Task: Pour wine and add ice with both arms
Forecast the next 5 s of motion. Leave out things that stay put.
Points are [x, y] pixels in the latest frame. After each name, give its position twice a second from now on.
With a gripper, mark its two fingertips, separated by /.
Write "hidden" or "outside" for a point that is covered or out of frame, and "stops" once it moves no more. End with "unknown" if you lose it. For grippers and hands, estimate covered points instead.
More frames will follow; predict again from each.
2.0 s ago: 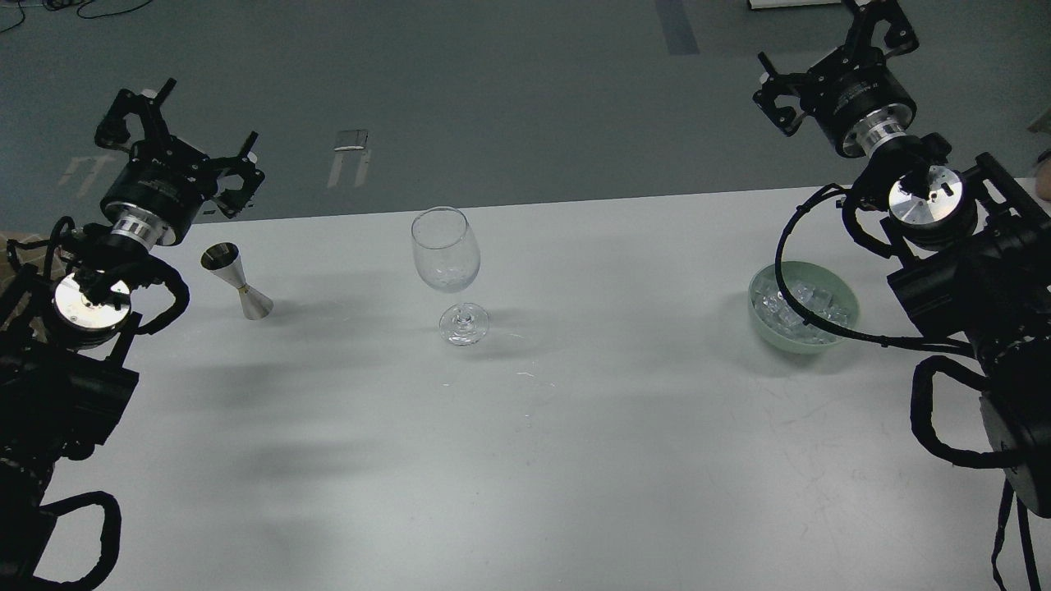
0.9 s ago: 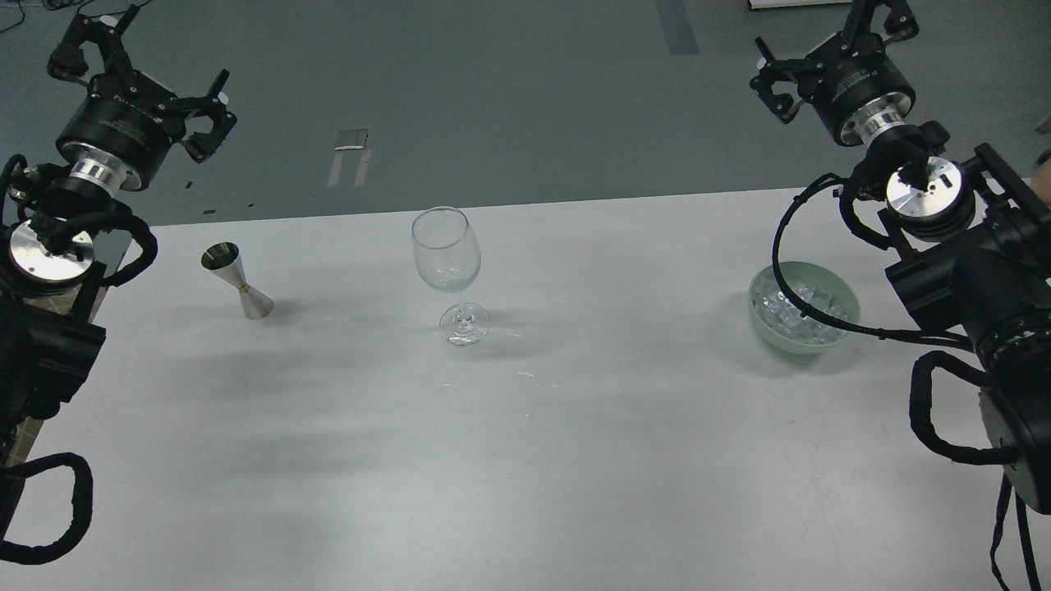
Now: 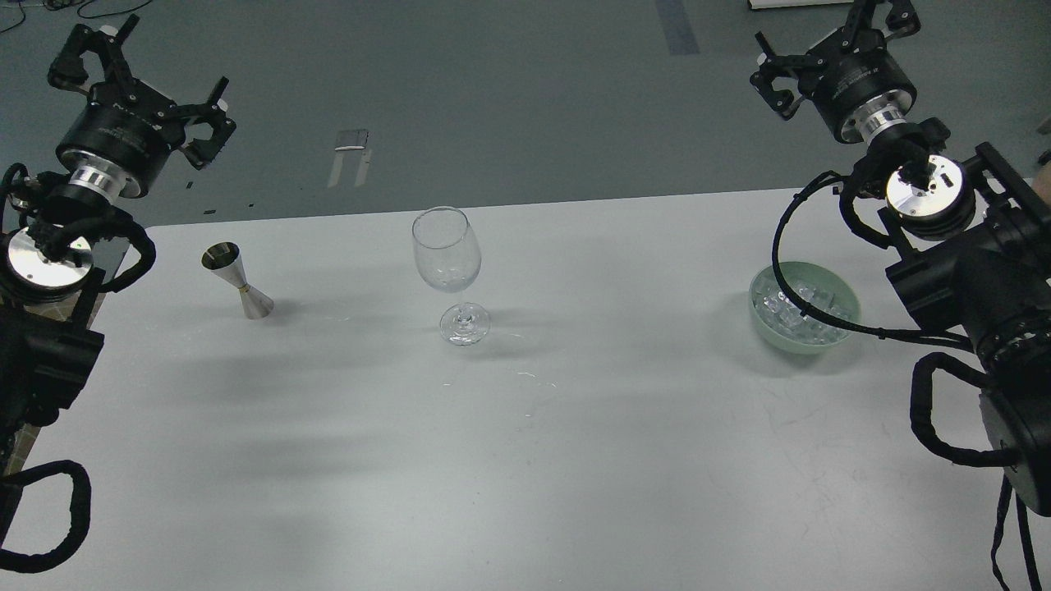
robot's left gripper: [135, 18]/[218, 75] [105, 37]/[195, 88] [114, 142]/[208, 179] [170, 280]/[246, 303] [175, 271]/[250, 288] [183, 261]/[258, 285] [182, 270]/[251, 287] [209, 271]/[262, 282] [191, 245]/[244, 254] [182, 247]/[236, 256] [184, 252]/[238, 260]
robot's right gripper: outside/[763, 37] outside/[763, 40] outside/[763, 41] outside/[770, 46] outside/[768, 52] [845, 5]/[771, 60] [848, 18]/[774, 72] [873, 5]/[797, 61] stops

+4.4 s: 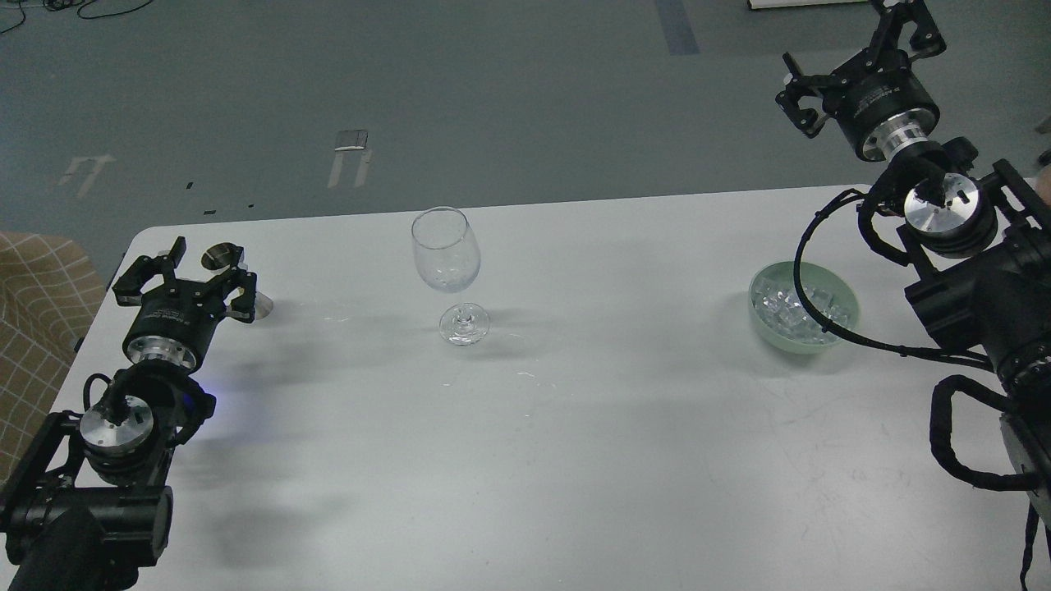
metal jigger: [236, 281] [236, 281] [236, 281] [236, 281] [236, 281] [236, 281] [236, 281] [236, 279] [233, 270] [220, 233] [216, 195]
robot's left gripper: [182, 242]/[236, 251] [184, 253]/[238, 261] [185, 260]/[238, 267] [194, 267]/[246, 273] [204, 264]/[255, 269] [206, 269]/[253, 273] [206, 265]/[252, 269] [218, 264]/[245, 267] [220, 263]/[245, 266] [219, 233]/[230, 235] [216, 187]/[216, 187]
robot's right gripper: outside/[790, 57] outside/[797, 58] [874, 0]/[798, 58] [881, 11]/[806, 68] [888, 14]/[813, 70] [889, 19]/[813, 75] [888, 21]/[813, 77] [887, 23]/[812, 79] [888, 23]/[813, 78] [889, 23]/[814, 79] [898, 20]/[822, 77]

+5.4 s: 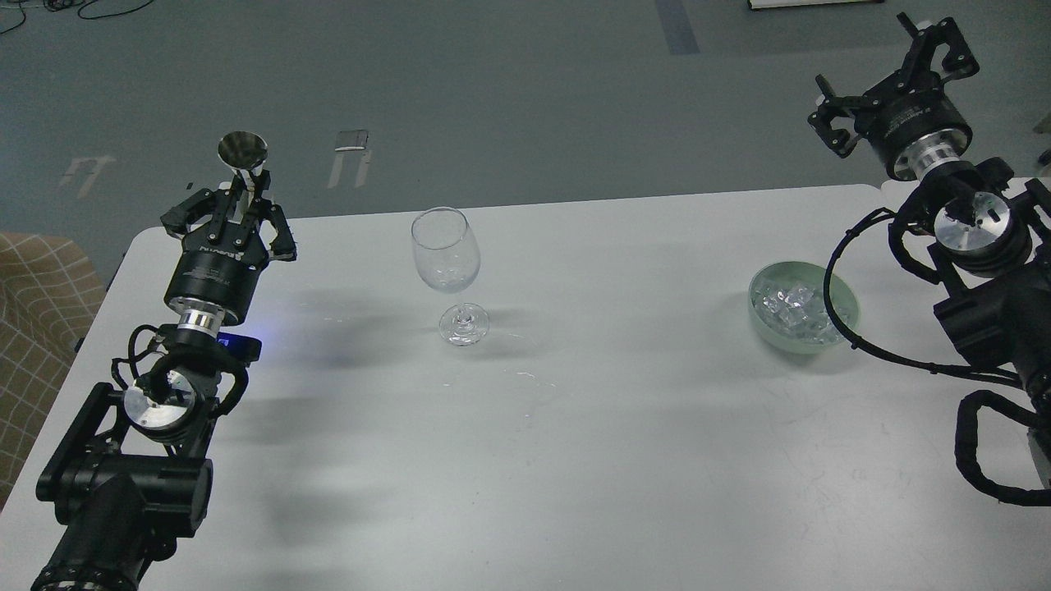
metal jigger: [243, 177] [322, 203] [361, 213] [387, 218] [388, 215] [391, 212] [385, 205] [378, 195] [390, 184] [396, 187] [402, 194]
robot's left gripper: [253, 171]/[253, 171] [339, 200]/[339, 200] [385, 214]/[385, 214] [396, 213]/[396, 213] [395, 214]/[395, 214] [395, 205]/[395, 205] [392, 201]/[392, 201] [375, 190]/[375, 190] [392, 178]/[392, 178] [390, 180]/[390, 180] [398, 185]/[398, 185]
robot's right gripper: [897, 23]/[822, 79] [896, 55]/[823, 108] [895, 71]/[823, 122] [905, 70]/[832, 122] [904, 75]/[832, 127] [904, 72]/[831, 124] [907, 71]/[833, 123] [913, 60]/[837, 113] [927, 54]/[850, 108] [935, 54]/[857, 108] [937, 54]/[858, 109]

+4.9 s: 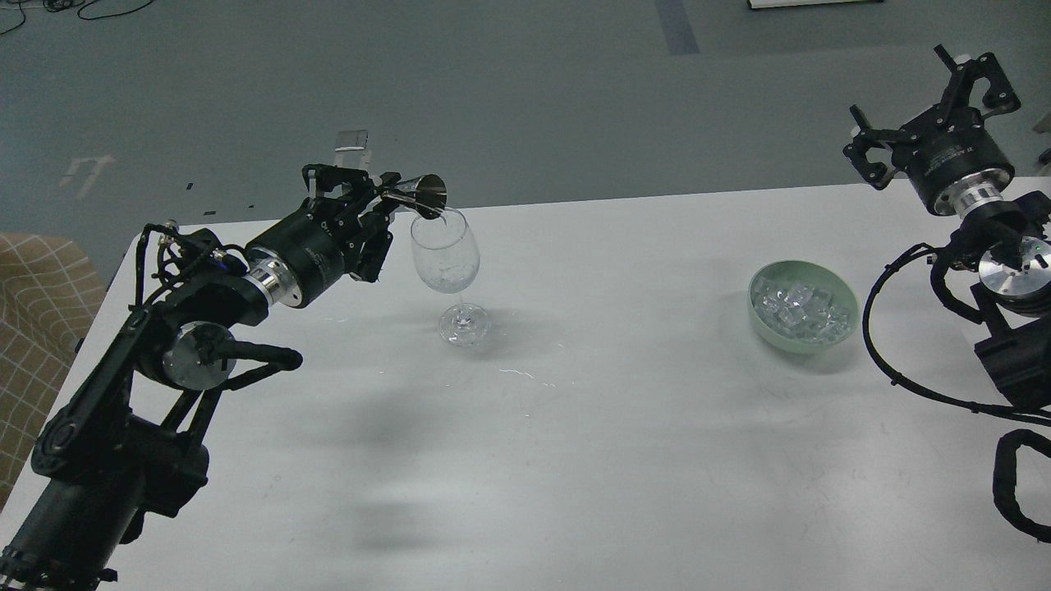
metal jigger: [402, 194] [401, 194] [400, 191] [397, 183] [388, 168] [335, 160] [252, 229] [230, 272] [242, 291] stops
robot's left gripper: [397, 183]/[397, 183] [396, 189]/[396, 189] [393, 177]/[393, 177] [386, 165]/[386, 165] [385, 153]/[385, 153] [333, 133]/[333, 133] [251, 219]/[251, 219] [230, 271]/[230, 271] [246, 291]/[252, 292] stops
robot's right gripper: [935, 55]/[857, 109] [940, 53]/[862, 108] [941, 49]/[861, 104] [958, 49]/[877, 105] [959, 47]/[878, 103] [975, 50]/[893, 106] [975, 66]/[896, 122] [975, 58]/[899, 119] [982, 56]/[906, 119] [982, 63]/[907, 125] [987, 55]/[911, 119]

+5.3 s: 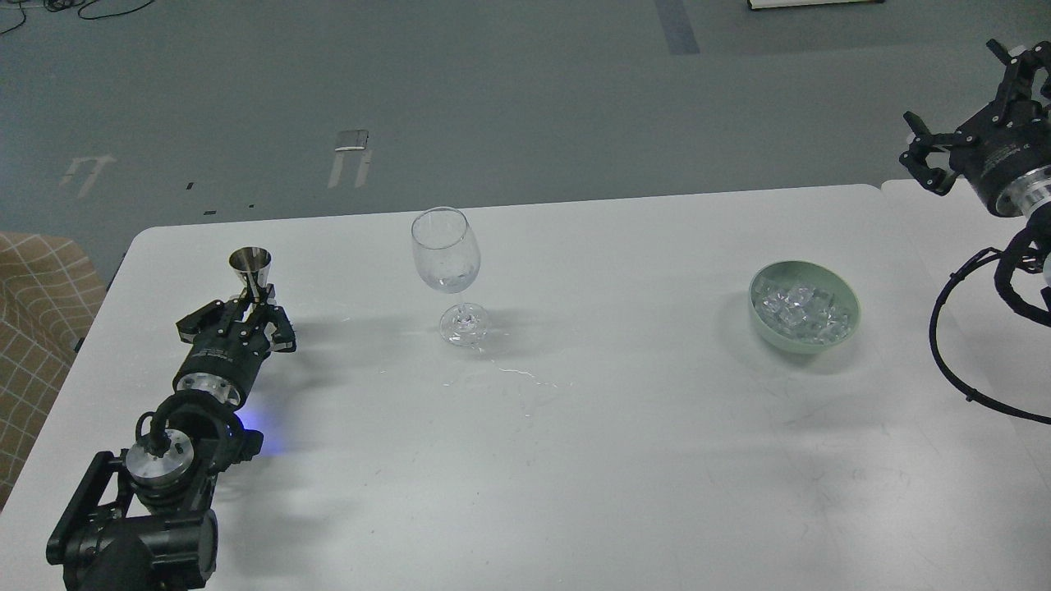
robot's left gripper: [248, 286]/[272, 289] [245, 284]/[275, 288] [215, 267]/[274, 274] [172, 198]/[247, 213] [130, 83]/[206, 141] [139, 88]/[215, 140] [90, 38]/[184, 87] outside/[226, 48] outside/[201, 52] [152, 24]/[227, 85] [161, 54]/[233, 111]
robot's right gripper: [989, 51]/[912, 115] [989, 51]/[913, 116] [991, 55]/[915, 120] [1009, 46]/[930, 112] outside/[931, 57] outside/[870, 35] outside/[856, 59] [823, 32]/[834, 95] [796, 147]/[859, 140] [827, 282]/[870, 267] [794, 305]/[837, 289]

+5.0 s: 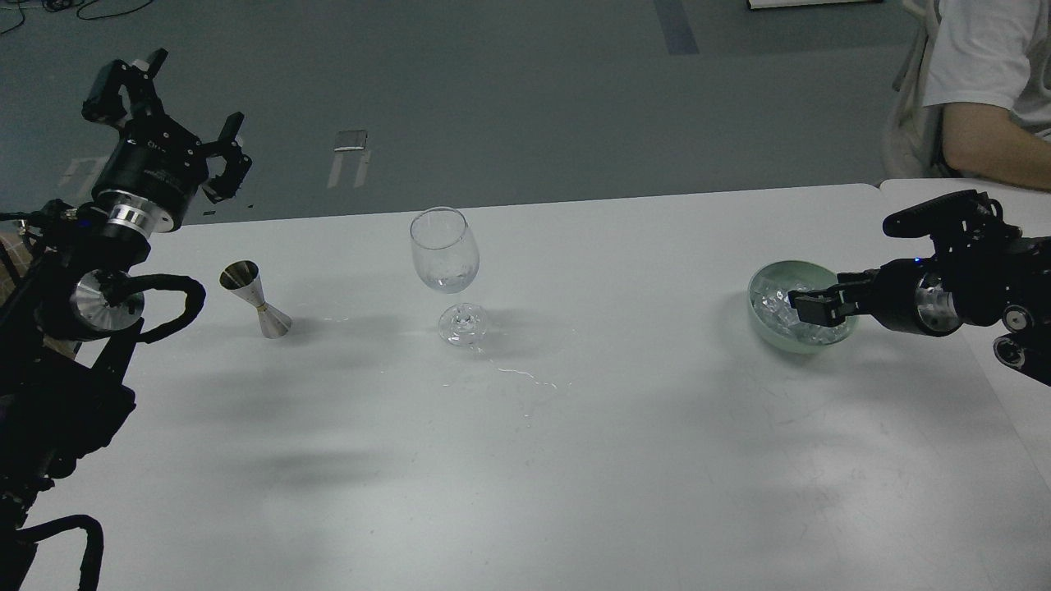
clear ice cube: [800, 297] [800, 296] [800, 294] [763, 237] [629, 172] [456, 172] [462, 181] [438, 187] [434, 195] [450, 272] [450, 274]
robot's left gripper: [161, 54]/[233, 111] [157, 62]/[229, 118] [155, 69]/[226, 124] [153, 70]/[224, 126] [154, 70]/[224, 126] [143, 66]/[215, 122] [141, 66]/[214, 122] [140, 65]/[213, 121] [140, 66]/[213, 122] [138, 67]/[211, 123] [122, 64]/[197, 120]
robot's right gripper: [793, 305]/[836, 289] [781, 310]/[807, 300] [802, 306]/[802, 306] [777, 252]/[777, 252] [599, 168]/[599, 168] [446, 187]/[446, 187] [463, 194]/[463, 194] [436, 201]/[436, 201] [424, 213]/[444, 205] [420, 212]/[448, 201] [385, 78]/[461, 74]

